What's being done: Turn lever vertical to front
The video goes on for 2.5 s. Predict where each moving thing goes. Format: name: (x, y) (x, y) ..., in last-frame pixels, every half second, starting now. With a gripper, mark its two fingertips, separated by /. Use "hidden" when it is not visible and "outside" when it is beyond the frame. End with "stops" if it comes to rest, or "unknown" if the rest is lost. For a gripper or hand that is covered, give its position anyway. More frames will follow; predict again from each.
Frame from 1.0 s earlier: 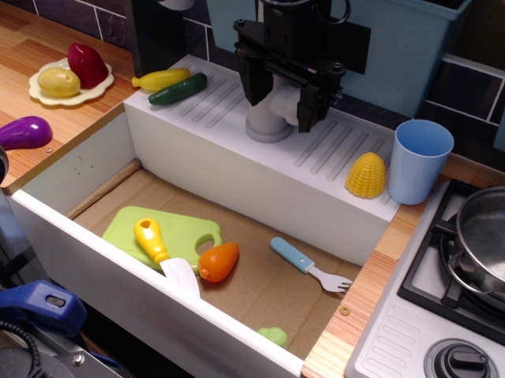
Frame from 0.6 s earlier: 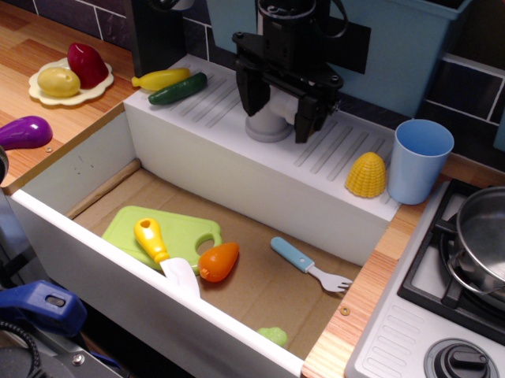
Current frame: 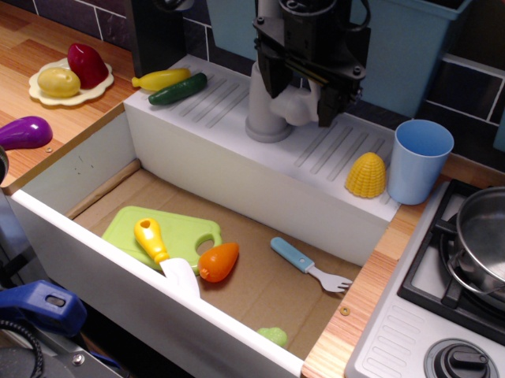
black robot gripper: (274, 97)/(324, 125) (286, 70)/(334, 99) (304, 71)/(349, 98) (293, 96)/(327, 115) (281, 121)/(306, 132) (272, 141)/(289, 146)

